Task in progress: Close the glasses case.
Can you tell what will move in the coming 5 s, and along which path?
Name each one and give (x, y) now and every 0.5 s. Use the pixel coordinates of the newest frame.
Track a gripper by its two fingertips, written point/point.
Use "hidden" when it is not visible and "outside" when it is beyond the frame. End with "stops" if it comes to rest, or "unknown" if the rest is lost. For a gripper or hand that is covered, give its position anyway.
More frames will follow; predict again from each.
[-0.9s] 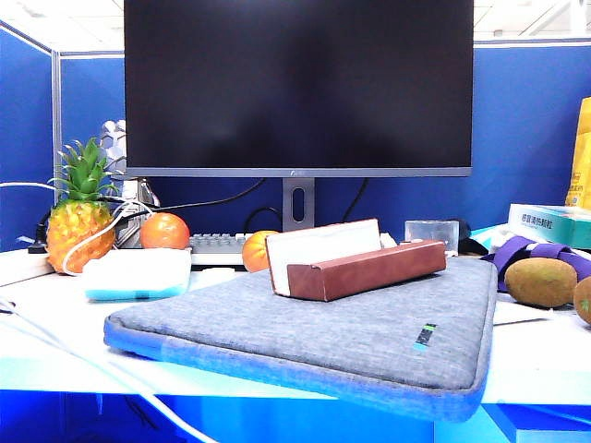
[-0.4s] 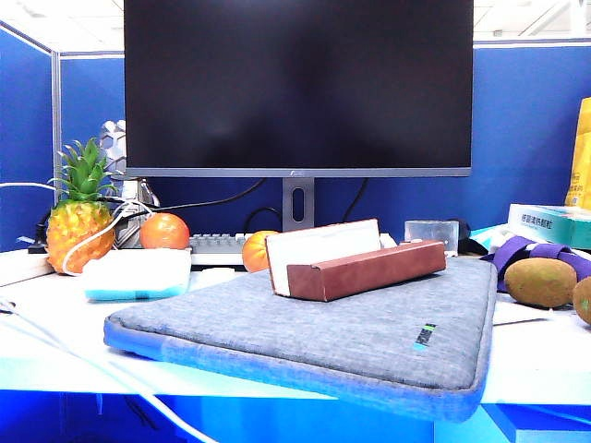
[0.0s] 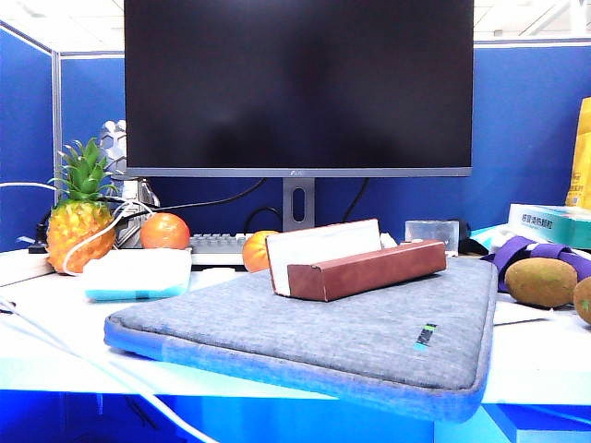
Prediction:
brown leather glasses case: (351, 262) (351, 262) (351, 262) (351, 262) (351, 262) (351, 262) (351, 262) (351, 262) (354, 260) (366, 270) (366, 270)
robot's left gripper: outside (66, 47)/(116, 23) (101, 33)/(149, 13) (102, 39)/(149, 20) (148, 120)/(188, 101) (167, 127)/(204, 87) (179, 130)/(211, 69) (183, 125)/(213, 59) (182, 130)/(212, 69) (183, 141)/(214, 82) (171, 110)/(201, 64)
robot's right gripper: outside outside outside outside (376, 33)/(437, 41) (336, 156)/(385, 161) (330, 189)/(377, 194) (328, 224)/(376, 228) (345, 225)/(393, 225) (377, 240)/(430, 239) (363, 9)/(417, 26)

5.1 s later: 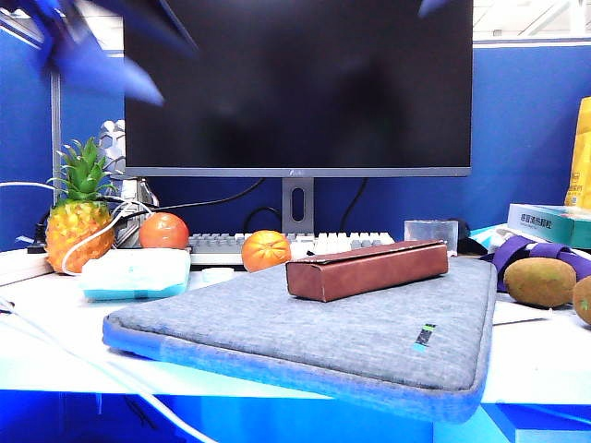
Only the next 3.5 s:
robot's left gripper: (155, 85)/(188, 45) outside outside outside outside outside outside outside
robot's right gripper: outside outside outside (520, 64)/outside (538, 89)/outside (556, 88)/outside outside outside

